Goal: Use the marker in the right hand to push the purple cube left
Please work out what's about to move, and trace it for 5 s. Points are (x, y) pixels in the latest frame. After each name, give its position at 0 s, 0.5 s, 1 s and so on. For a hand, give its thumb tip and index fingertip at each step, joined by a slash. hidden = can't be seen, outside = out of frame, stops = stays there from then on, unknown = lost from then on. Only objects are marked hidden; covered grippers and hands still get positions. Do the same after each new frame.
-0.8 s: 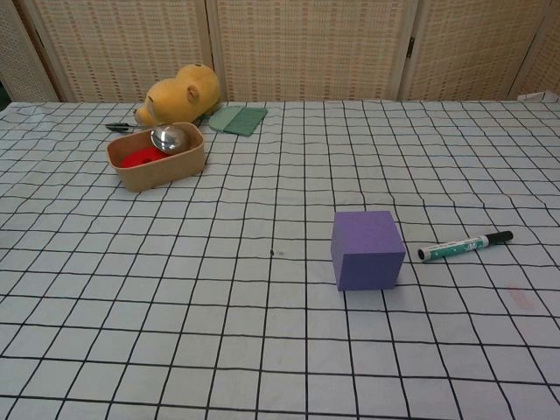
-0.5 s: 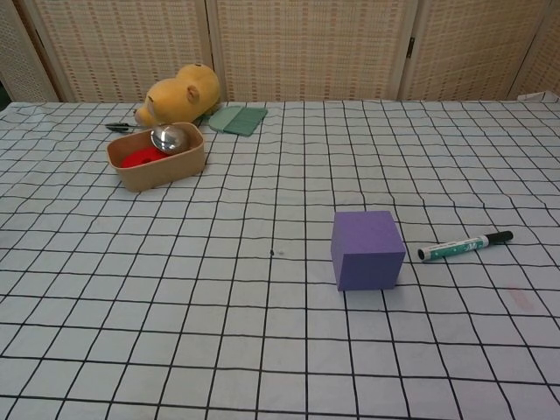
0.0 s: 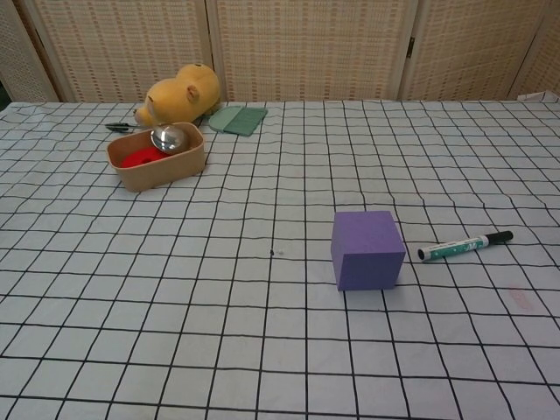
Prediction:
purple cube: (367, 250) (367, 250) (367, 250) (367, 250) (367, 250) (367, 250) (367, 250) (367, 250) (360, 250) (333, 254) (297, 261)
green and white marker: (466, 246) (466, 246) (466, 246) (466, 247) (468, 249) (470, 250) (474, 243) (468, 239) (443, 243) (406, 248) (372, 254)
right robot hand: outside (508, 250)/(482, 220) (482, 258)/(458, 230) (463, 261)/(450, 240) (459, 261)/(451, 244) (458, 261)/(454, 245) (462, 254)/(458, 238) (457, 250)/(453, 234) (432, 253)/(428, 237) (398, 257)/(393, 241) (366, 264)/(361, 248)

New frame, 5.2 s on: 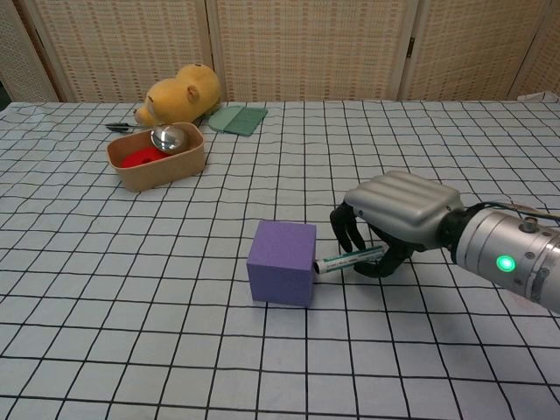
purple cube: (283, 263) (237, 261) (192, 255) (157, 249) (141, 239) (115, 238) (107, 240) stops
green and white marker: (361, 256) (314, 252) (266, 251) (224, 249) (208, 235) (183, 232) (174, 230) (256, 212) (377, 217) (420, 240) (421, 235)
right robot hand: (354, 267)/(349, 251) (309, 263)/(304, 248) (263, 262)/(257, 247) (225, 257)/(220, 242) (210, 244)/(206, 229) (186, 241)/(182, 225) (177, 239)/(173, 223) (254, 222)/(251, 207) (369, 226)/(365, 211) (438, 248)/(419, 207) (481, 242)/(441, 165)

